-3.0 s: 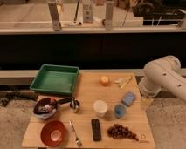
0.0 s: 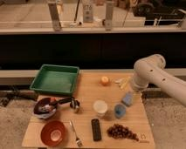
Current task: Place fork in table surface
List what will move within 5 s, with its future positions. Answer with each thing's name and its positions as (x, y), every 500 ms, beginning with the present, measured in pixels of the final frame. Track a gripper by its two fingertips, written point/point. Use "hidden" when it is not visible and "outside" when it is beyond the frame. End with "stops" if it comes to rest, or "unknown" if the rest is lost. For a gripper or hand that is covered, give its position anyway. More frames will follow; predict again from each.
robot's right gripper: (133, 100)/(127, 81) (130, 99)/(124, 81) (127, 100)/(121, 81) (114, 108)/(107, 88) (100, 123)/(85, 104) (98, 129)/(78, 116) (95, 131)/(74, 123) (92, 132)/(70, 127) (92, 133)/(70, 126) stops

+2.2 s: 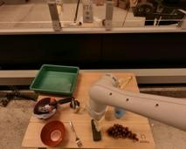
robot's right gripper: (99, 127)/(81, 110) (97, 130)/(76, 119) (94, 132)/(72, 125) (92, 132)/(71, 126) (91, 133)/(70, 127) (91, 133)/(70, 127) (90, 134)/(69, 127) (89, 134)/(69, 128) (89, 134)/(69, 128) (88, 135)/(68, 128) (86, 135)/(70, 129)

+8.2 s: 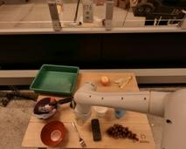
metal fork: (79, 135) (79, 135) (79, 135) (79, 135) (79, 135) (79, 135) (77, 133) (76, 131) (75, 129) stops
robot's right gripper: (82, 124)/(78, 122) (85, 126)/(68, 125) (85, 126)/(64, 131) (86, 126)/(65, 133) (85, 128)/(68, 134) (81, 130)/(74, 132) (78, 130)/(75, 131) (75, 126)/(74, 127) (75, 122)/(73, 123) stops

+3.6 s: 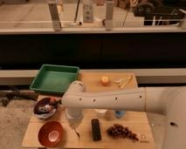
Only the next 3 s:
robot's right gripper: (75, 125)/(73, 126) (75, 122)/(73, 122) (75, 122)/(73, 123) (76, 124)/(74, 124) (77, 126)/(76, 126) (77, 127)/(76, 127) (80, 127)/(72, 129)

